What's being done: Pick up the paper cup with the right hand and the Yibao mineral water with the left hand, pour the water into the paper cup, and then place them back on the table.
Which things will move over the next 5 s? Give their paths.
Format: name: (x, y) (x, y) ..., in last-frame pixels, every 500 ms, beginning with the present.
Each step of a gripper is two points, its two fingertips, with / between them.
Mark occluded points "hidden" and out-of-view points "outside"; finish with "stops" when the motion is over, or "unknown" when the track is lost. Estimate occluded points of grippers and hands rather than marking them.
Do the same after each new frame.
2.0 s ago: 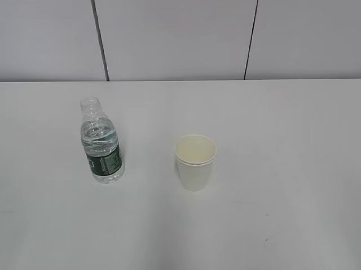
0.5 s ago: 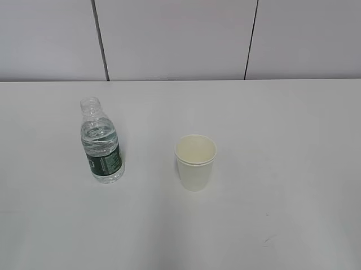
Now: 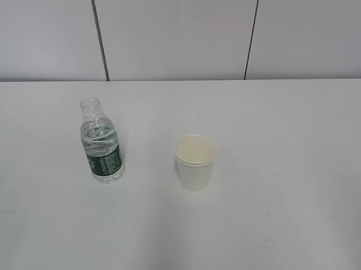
robot's left gripper: outside outside outside outside outside outside outside outside/(10, 135) (29, 179)/(48, 189) (35, 162)/(60, 177) (66, 161)/(85, 178)
robot's right gripper: outside outside outside outside (358, 157)/outside (334, 154)/outside (289, 167)/(318, 152) (265, 183)/(289, 164) (246, 193)/(266, 173) (234, 195)/(253, 173) (224, 185)/(242, 163)

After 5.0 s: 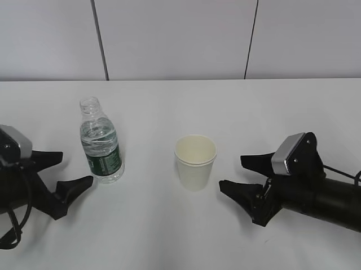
clear water bottle with green label: (102, 144) (102, 142) (103, 141) (103, 140) (103, 140) (103, 140) (103, 140) (103, 140) (100, 138) (99, 137) (99, 131)
white paper cup: (195, 161) (195, 161) (195, 161) (195, 159) (193, 158) (191, 158) (189, 157) (188, 156) (188, 156) (188, 157) (184, 158)
robot's left gripper: (66, 161)/(85, 178) (84, 153)/(102, 169) (89, 151)/(108, 167) (90, 148)/(109, 164) (91, 149)/(109, 164) (102, 149)/(119, 164) (103, 147)/(121, 161) (101, 148)/(119, 161) (103, 149)/(118, 160) (105, 150)/(117, 159) (105, 139)/(116, 149)
robot's right gripper: (224, 185)/(242, 163) (217, 189)/(233, 168) (201, 188)/(216, 167) (195, 175)/(212, 154) (187, 177)/(205, 156) (184, 177)/(202, 156) (173, 168)/(192, 148) (176, 166)/(192, 149) (176, 166)/(192, 149) (176, 166)/(192, 149) (171, 167)/(185, 149)

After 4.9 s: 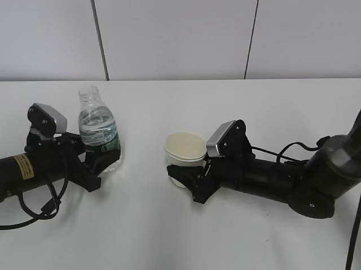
clear water bottle with green label: (99, 132) (98, 126) (96, 124) (94, 122) (94, 119) (97, 118) (100, 116) stops
white paper cup: (186, 159) (180, 157) (169, 160) (159, 163) (148, 165) (136, 164) (125, 162) (127, 161) (129, 159) (131, 159) (132, 161)
robot's left gripper: (105, 143)/(117, 152) (101, 136)/(113, 147) (98, 131)/(109, 145) (95, 127)/(106, 143) (94, 121)/(104, 138) (94, 114)/(105, 131) (99, 110)/(109, 129) (98, 103)/(108, 122) (97, 101)/(105, 120) (93, 99)/(100, 118) (92, 97)/(97, 116)
robot's right gripper: (173, 169)/(188, 151) (167, 168)/(181, 148) (161, 173)/(173, 153) (153, 174)/(163, 152) (139, 178)/(148, 153) (132, 173)/(141, 149) (116, 178)/(125, 152) (118, 175)/(128, 151) (121, 174)/(131, 150) (123, 174)/(134, 150) (126, 176)/(137, 152)

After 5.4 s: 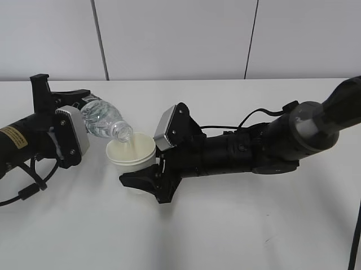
clear water bottle with green label: (100, 116) (99, 113) (97, 109) (96, 107) (96, 107) (96, 107) (95, 107) (95, 108) (95, 106) (95, 104) (90, 99)
white paper cup: (133, 162) (133, 163) (133, 165) (133, 167) (133, 168) (133, 169) (134, 169) (135, 169) (133, 166) (132, 163) (135, 156)
robot's left gripper: (90, 96)/(95, 115) (87, 85)/(92, 105) (84, 84)/(89, 103) (84, 84)/(89, 103) (84, 84)/(89, 103) (83, 84)/(88, 103) (83, 84)/(88, 103) (83, 83)/(87, 102) (83, 82)/(87, 101) (82, 82)/(88, 101) (82, 91)/(92, 109)
robot's right gripper: (126, 177)/(137, 153) (126, 178)/(137, 154) (127, 180)/(136, 156) (127, 184)/(136, 158) (127, 185)/(136, 159) (127, 185)/(136, 159) (129, 186)/(138, 160) (129, 186)/(138, 161) (129, 186)/(138, 160) (126, 179)/(136, 154) (126, 176)/(136, 151)

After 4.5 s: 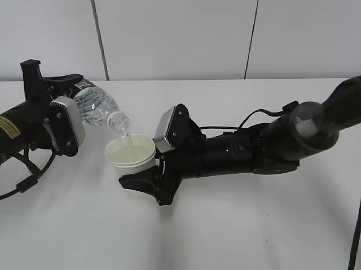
clear water bottle with green label: (95, 105) (91, 99) (86, 93) (84, 92) (90, 108) (96, 124) (100, 132) (106, 130) (117, 132) stops
white paper cup: (132, 164) (135, 156) (137, 149) (145, 142) (173, 139) (202, 136) (216, 138) (214, 138) (211, 145) stops
robot's left gripper: (82, 82)/(88, 101) (82, 91)/(92, 109) (79, 93)/(95, 107) (93, 107)/(107, 118) (94, 116)/(109, 124) (101, 130)/(114, 137) (104, 144)/(116, 152) (108, 140)/(120, 148) (122, 144)/(134, 152) (121, 144)/(135, 154) (117, 144)/(136, 156)
robot's right gripper: (126, 179)/(136, 155) (126, 176)/(136, 151) (128, 176)/(138, 151) (131, 157)/(144, 135) (138, 146)/(154, 129) (177, 133)/(199, 121) (203, 147)/(226, 136) (201, 146)/(224, 135) (197, 153)/(219, 141) (196, 155)/(218, 143) (194, 154)/(220, 144)

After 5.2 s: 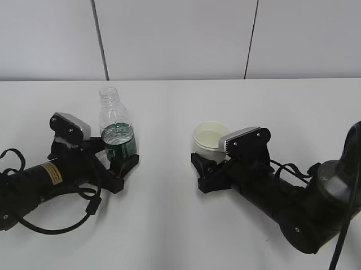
robot's left gripper: (116, 146)/(134, 158) (102, 159)/(122, 170) (82, 156)/(105, 167) (39, 145)/(65, 151) (22, 141)/(48, 145) (11, 129)/(38, 132) outside/(22, 137) outside/(13, 148) outside/(4, 131) outside outside
robot's right gripper: (197, 159)/(223, 148) (214, 170)/(241, 159) (235, 179)/(263, 170) (261, 169)/(292, 167) (276, 134)/(303, 136) (258, 128)/(282, 127) (268, 112)/(292, 111) (319, 119)/(341, 106) (320, 133)/(346, 125) (322, 142)/(350, 137) outside

